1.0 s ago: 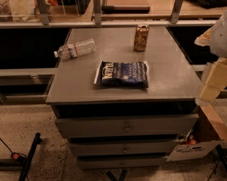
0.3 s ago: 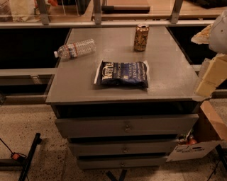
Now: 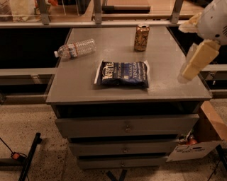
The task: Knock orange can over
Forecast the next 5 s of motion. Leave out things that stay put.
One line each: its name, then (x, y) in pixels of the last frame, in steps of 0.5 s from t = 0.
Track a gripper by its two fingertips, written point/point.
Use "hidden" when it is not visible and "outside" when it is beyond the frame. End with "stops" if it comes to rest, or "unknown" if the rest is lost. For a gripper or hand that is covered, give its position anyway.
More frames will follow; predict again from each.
gripper: (182, 80)/(180, 28) (162, 56)/(164, 11) (145, 44)/(153, 4) (143, 37)/(152, 4) (140, 31)/(150, 4) (141, 34)/(151, 10) (141, 36)/(153, 16) (138, 41)/(149, 23) (135, 44)/(144, 29) (135, 42)/(139, 33) (135, 39)/(139, 33)

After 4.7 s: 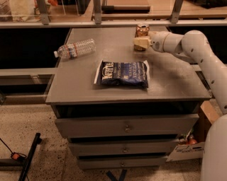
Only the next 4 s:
orange can: (141, 37) (142, 35) (141, 30) (137, 23) (128, 17) (141, 29) (157, 38) (165, 46) (155, 53)
gripper: (135, 41)/(138, 35) (136, 37)/(139, 32) (135, 32)/(138, 27) (130, 26)/(133, 21) (122, 21)/(125, 16) (136, 34)/(140, 28) (152, 44)/(156, 37) (160, 51)/(164, 45) (150, 57)/(155, 51)

